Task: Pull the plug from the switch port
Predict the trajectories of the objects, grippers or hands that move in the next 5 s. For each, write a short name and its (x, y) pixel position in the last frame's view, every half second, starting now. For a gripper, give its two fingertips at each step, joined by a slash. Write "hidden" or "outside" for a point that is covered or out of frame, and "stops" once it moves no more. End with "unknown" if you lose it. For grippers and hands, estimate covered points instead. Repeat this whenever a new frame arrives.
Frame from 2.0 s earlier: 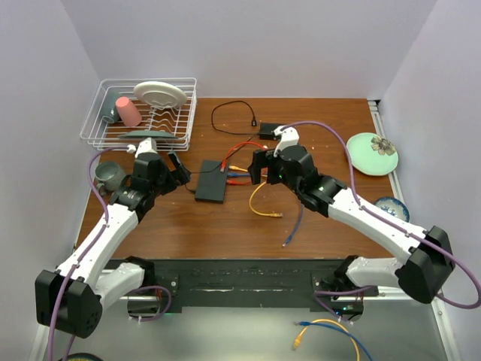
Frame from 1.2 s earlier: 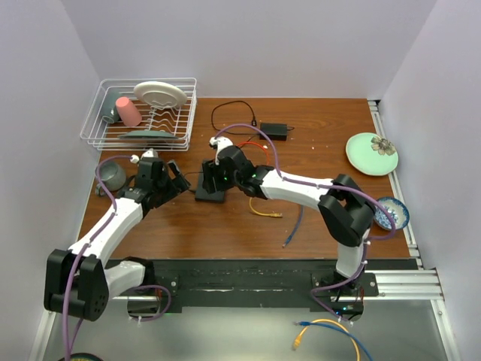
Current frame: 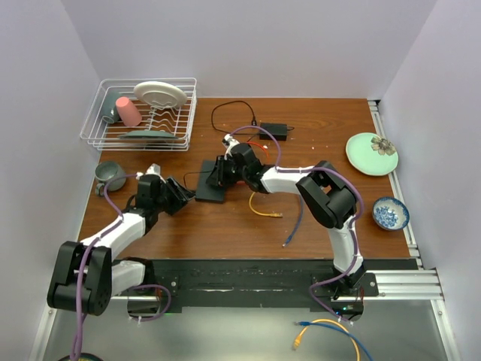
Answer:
robot's left gripper: (186, 202)/(194, 195) (186, 202)/(189, 194) (193, 194)/(196, 188) (191, 192)/(194, 186) (194, 190)/(195, 187) (194, 189)/(195, 187) (195, 190)/(195, 189) (195, 191)/(195, 190) stops
robot's right gripper: (207, 181)/(210, 181) (205, 182)/(208, 182) (206, 182)/(209, 182) (207, 182)/(209, 182) (207, 182)/(209, 182) (207, 182)/(210, 182) (203, 180)/(207, 180) (201, 174)/(216, 171) (207, 181)/(222, 176) (197, 185)/(205, 182) (192, 183)/(198, 180)

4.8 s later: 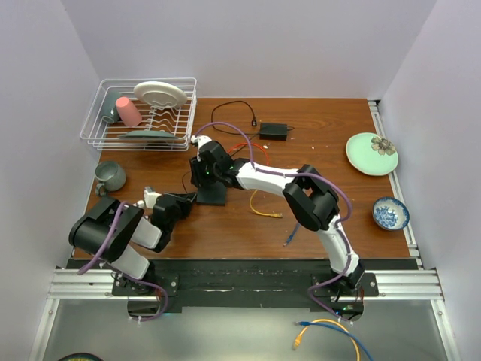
black network switch: (213, 184) (213, 186) (215, 191) (218, 196) (221, 198) stops
thin black power cable with plug: (222, 162) (222, 162) (222, 161) (222, 162) (222, 161) (225, 152) (231, 143) (238, 145) (238, 153) (235, 153) (228, 163)
red ethernet cable: (245, 165) (246, 167) (249, 175) (254, 183) (259, 190) stops
yellow ethernet cable: (257, 193) (257, 195) (259, 201) (262, 210) (264, 217) stops
blue ethernet cable: (285, 199) (286, 202) (288, 211) (292, 218) (295, 222) stops
robot's left gripper: (195, 194)/(195, 193) (194, 194)/(195, 193) (194, 197)/(194, 196) (189, 197)/(190, 196) (187, 195)/(187, 194) (187, 189)/(187, 188) (206, 143)/(207, 142) (222, 140)/(225, 138) (219, 142)/(226, 138) (218, 141)/(225, 138) (209, 138)/(216, 134)
robot's right gripper: (192, 182)/(198, 179) (192, 186)/(195, 184) (195, 186)/(195, 186) (199, 181)/(199, 181) (200, 180)/(212, 177) (203, 173)/(215, 170) (210, 151)/(226, 147) (225, 143)/(241, 141) (226, 152)/(241, 150) (217, 162)/(230, 159) (213, 159)/(220, 157)

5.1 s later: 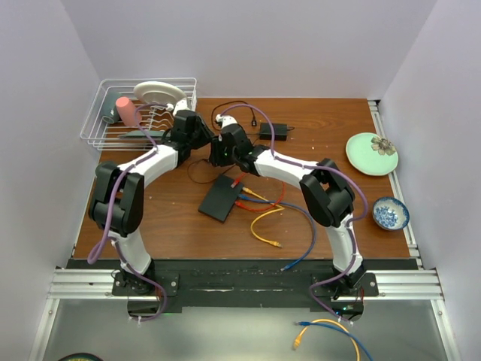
thin black power cable with plug: (225, 171) (223, 171) (223, 171) (224, 161) (246, 128) (272, 91) (259, 105) (250, 111) (248, 115) (247, 119) (247, 123)
black power adapter: (273, 132) (273, 132) (273, 132) (273, 132) (265, 129) (255, 126) (267, 125) stops
robot's left gripper: (207, 138)/(214, 134) (204, 126)/(212, 123) (201, 158)/(208, 155) (196, 168)/(202, 165) (194, 172)/(200, 169) (194, 174)/(200, 171) (195, 176)/(202, 173) (196, 175)/(203, 172) (204, 178)/(212, 176) (203, 184)/(222, 179) (225, 190)/(225, 190)
robot's right gripper: (211, 158)/(218, 157) (234, 142)/(249, 142) (242, 143)/(256, 147) (240, 141)/(246, 143) (248, 110)/(248, 110) (281, 68)/(281, 68) (277, 102)/(291, 112) (258, 72)/(280, 81) (258, 147)/(283, 150) (262, 162)/(284, 166) (247, 168)/(261, 171)

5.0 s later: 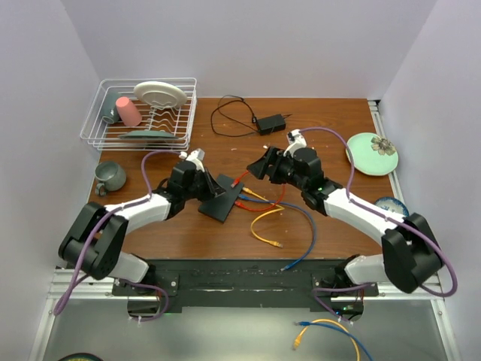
red ethernet cable: (259, 190) (259, 190) (259, 190) (258, 189) (257, 188) (250, 178) (241, 172) stops
yellow ethernet cable: (264, 217) (264, 217) (264, 217) (264, 217) (264, 217) (261, 210) (256, 205) stops
blue ethernet cable: (295, 222) (295, 222) (295, 222) (295, 222) (295, 221) (290, 216) (285, 213) stops
robot's left gripper: (225, 190)/(225, 190) (227, 186)/(227, 186) (208, 186)/(208, 186) (197, 200)/(197, 200) (202, 200)/(202, 200) (201, 207)/(201, 207) (198, 196)/(198, 196) (209, 178)/(209, 178) (221, 195)/(221, 195) (216, 200)/(216, 200) (216, 196)/(216, 196)
robot's right gripper: (248, 167)/(263, 170) (235, 172)/(248, 171) (228, 197)/(230, 196) (231, 213)/(231, 213) (232, 212)/(232, 212) (234, 204)/(234, 204) (231, 196)/(231, 196) (232, 187)/(242, 185) (223, 190)/(233, 192) (218, 185)/(226, 189) (223, 189)/(232, 193)

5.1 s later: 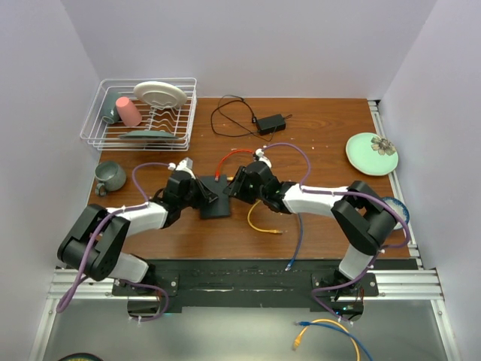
red ethernet cable: (241, 172) (241, 172) (239, 171) (238, 171) (237, 170) (235, 169) (231, 168) (229, 167) (229, 167) (231, 167) (234, 166)
robot's left gripper: (216, 195)/(216, 195) (217, 194)/(217, 194) (216, 193)/(216, 193) (217, 192)/(217, 192) (217, 192)/(217, 192) (217, 191)/(217, 191) (217, 190)/(217, 190) (216, 191)/(216, 191) (193, 179)/(193, 178) (187, 188)/(187, 188) (194, 181)/(194, 181)

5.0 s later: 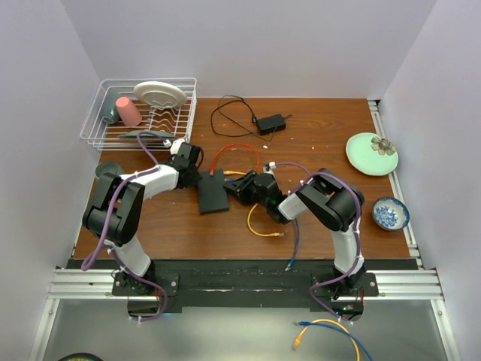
robot's left gripper: (195, 181)/(195, 181) (195, 180)/(195, 180) (197, 179)/(197, 179) (198, 180)/(198, 180) (199, 181)/(199, 181) (199, 182)/(199, 182) (199, 182)/(199, 182) (199, 182)/(199, 182) (195, 173)/(195, 173) (207, 195)/(207, 195) (208, 214)/(208, 214)
robot's right gripper: (224, 185)/(228, 190) (224, 183)/(226, 189) (226, 183)/(228, 189) (227, 185)/(231, 195) (227, 186)/(230, 194) (228, 186)/(231, 195) (229, 187)/(235, 196) (225, 157)/(234, 163) (253, 145)/(259, 146) (239, 147)/(241, 147) (212, 151)/(214, 151)

